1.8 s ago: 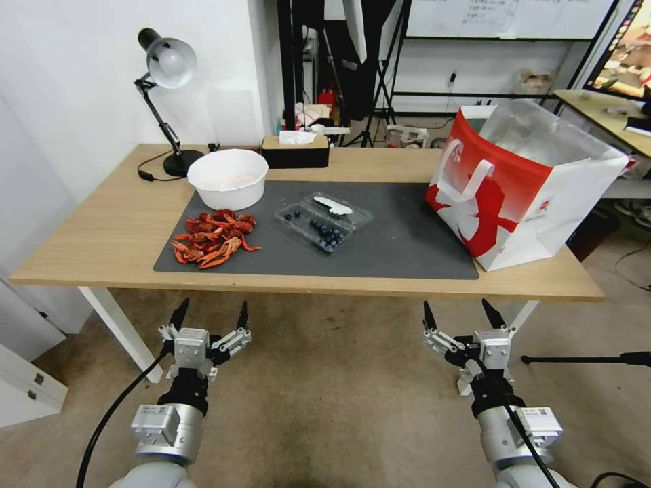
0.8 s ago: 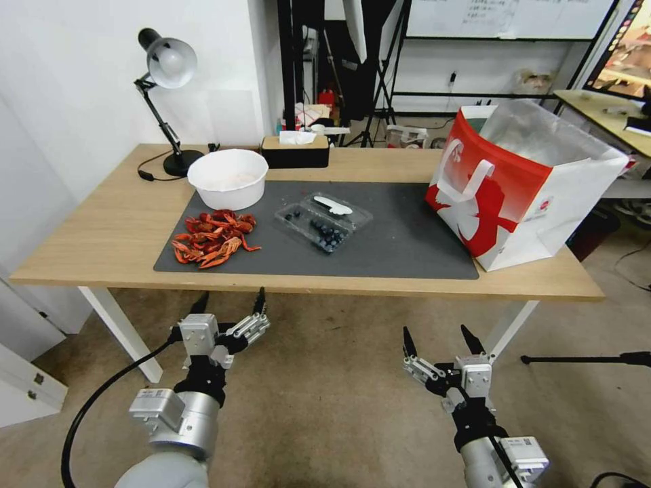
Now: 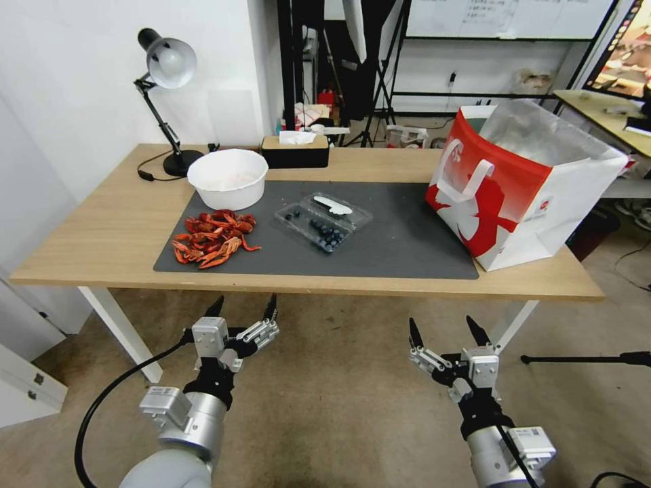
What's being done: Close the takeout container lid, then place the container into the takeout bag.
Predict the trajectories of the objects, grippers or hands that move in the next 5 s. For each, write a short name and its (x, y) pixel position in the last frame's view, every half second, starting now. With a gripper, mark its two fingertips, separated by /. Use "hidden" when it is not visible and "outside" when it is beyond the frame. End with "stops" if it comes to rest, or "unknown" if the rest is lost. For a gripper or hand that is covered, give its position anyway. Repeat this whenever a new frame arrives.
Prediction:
robot's left gripper: (225, 297)/(275, 295) (224, 300)/(272, 299) (225, 300)/(273, 303) (225, 305)/(271, 308) (219, 306)/(265, 308) (215, 304)/(262, 306) (210, 304)/(257, 306) (206, 308)/(253, 308) stops
robot's right gripper: (464, 317)/(411, 320) (453, 284)/(404, 291) (418, 246)/(380, 256) (373, 240)/(337, 249) (353, 245)/(319, 255) (334, 246)/(300, 255) (318, 244)/(284, 253) (302, 235)/(267, 245) (292, 232)/(258, 242) (300, 240)/(265, 252) (388, 247)/(345, 260)

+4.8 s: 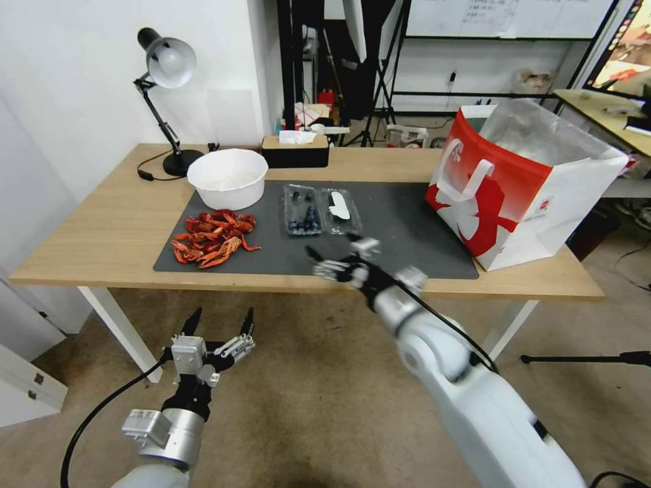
robot's left gripper: (204, 308)/(252, 308) (210, 309)/(258, 311) (217, 312)/(264, 316) (218, 311)/(264, 316) (216, 309)/(262, 314) (212, 310)/(259, 314) (209, 312)/(255, 315) (209, 313)/(255, 316) (206, 314)/(252, 316) stops
robot's right gripper: (352, 234)/(312, 248) (416, 283)/(368, 292) (424, 325)/(373, 331) (422, 323)/(372, 330) (403, 280)/(361, 279) (366, 240)/(336, 223) (335, 234)/(316, 204) (333, 235)/(315, 204) (327, 238)/(309, 207) stops

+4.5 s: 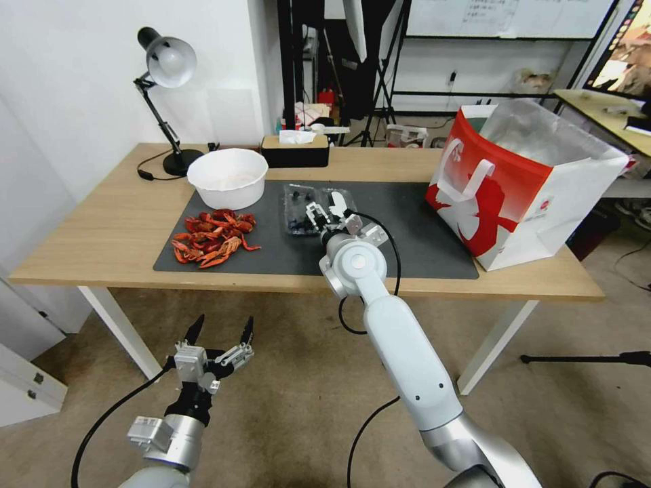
clear plastic clamshell container with blueberries: (321, 210) (324, 209) (326, 208) (325, 206) (317, 202) (305, 200) (295, 202) (287, 202) stops
robot's right gripper: (326, 237)/(309, 205) (327, 235)/(310, 203) (337, 224)/(319, 194) (354, 210)/(323, 192) (351, 195)/(315, 189) (325, 195)/(291, 201) (311, 193)/(279, 205) (291, 188)/(261, 205) (280, 200)/(251, 206) (283, 204)/(255, 199) (279, 206)/(262, 200)

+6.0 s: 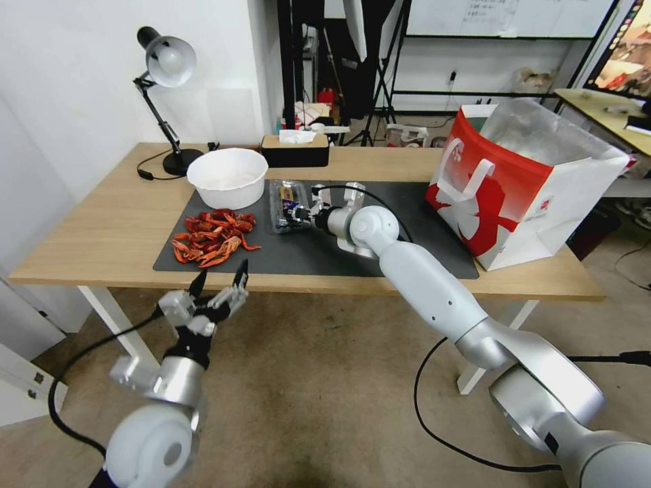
robot's left gripper: (209, 268)/(246, 259) (212, 236)/(236, 216) (219, 206)/(237, 180) (229, 199)/(247, 173) (233, 202)/(254, 178) (252, 207)/(274, 185) (256, 208)/(279, 188) (260, 208)/(283, 188) (262, 206)/(285, 187) (268, 200)/(290, 180) (265, 204)/(289, 185)

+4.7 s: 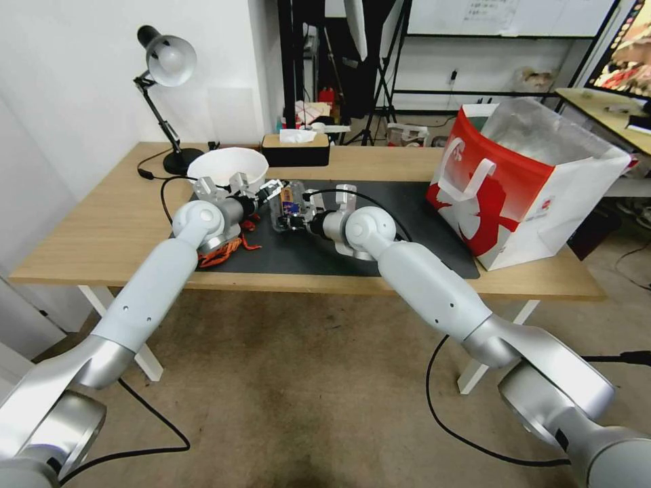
clear plastic clamshell container with blueberries: (290, 206) (290, 206) (290, 206) (290, 206) (289, 207) (287, 209) (291, 213) (293, 216) (302, 205) (318, 187) (340, 156)
robot's left gripper: (265, 201)/(289, 182) (266, 205)/(291, 186) (268, 209)/(292, 191) (275, 208)/(288, 198) (277, 205)/(278, 205) (278, 207)/(278, 207) (282, 210)/(282, 210) (284, 213)/(284, 213) (282, 215)/(283, 215) (296, 200)/(296, 200) (330, 139)/(330, 139)
robot's right gripper: (280, 219)/(279, 219) (279, 219)/(279, 219) (278, 219)/(277, 219) (277, 220)/(277, 220) (275, 222)/(275, 222) (289, 215)/(289, 215) (350, 215)/(346, 217) (421, 237)/(391, 241) (452, 275)/(405, 275) (446, 301)/(399, 301) (441, 307)/(394, 307)

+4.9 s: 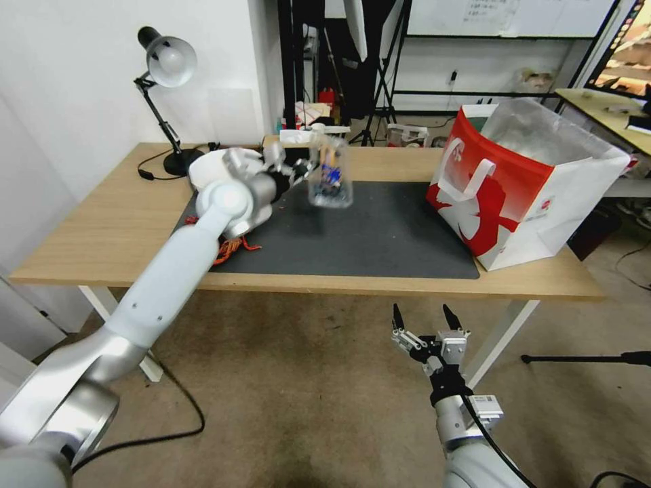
clear plastic clamshell container with blueberries: (331, 172) (377, 94) (446, 53) (472, 32) (501, 53) (529, 74) (531, 99) (521, 139) hidden hidden hidden
robot's left gripper: (323, 156)/(323, 156) (366, 84)/(366, 84) (443, 37)/(443, 37) (460, 23)/(460, 23) (489, 45)/(490, 45) (527, 61)/(528, 61) (525, 76)/(530, 78) (514, 70)/(546, 83) (512, 76)/(569, 96) (424, 129)/(470, 147) (313, 200)/(355, 213)
robot's right gripper: (442, 306)/(395, 306) (441, 310)/(393, 311) (442, 313)/(395, 313) (442, 315)/(394, 315) (445, 317)/(398, 317) stops

